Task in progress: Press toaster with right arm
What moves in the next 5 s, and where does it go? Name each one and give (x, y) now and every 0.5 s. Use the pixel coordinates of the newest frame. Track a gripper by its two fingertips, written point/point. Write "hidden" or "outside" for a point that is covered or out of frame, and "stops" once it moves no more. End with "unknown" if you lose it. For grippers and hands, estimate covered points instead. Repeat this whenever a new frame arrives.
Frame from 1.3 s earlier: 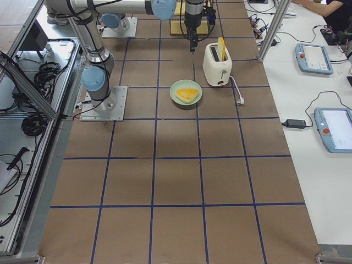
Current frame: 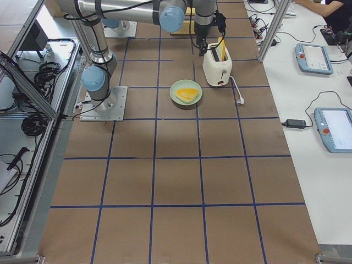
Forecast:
black robot gripper: (200, 56)/(202, 56) (214, 63)/(216, 63) (220, 67)/(222, 67) (223, 70)/(225, 70) (224, 71)/(225, 71) (224, 72)/(225, 72) (224, 74)/(225, 74) (224, 76)/(225, 76) (224, 76)/(226, 76) (224, 68)/(225, 68) (217, 58)/(218, 58)

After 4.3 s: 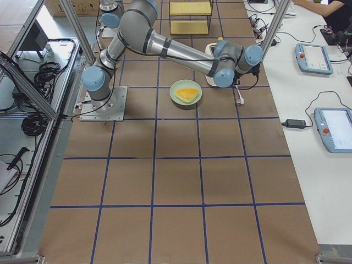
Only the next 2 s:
black robot gripper: (226, 71)/(228, 71) (219, 61)/(220, 61) (212, 51)/(213, 51) (203, 46)/(205, 46) (194, 47)/(195, 47)

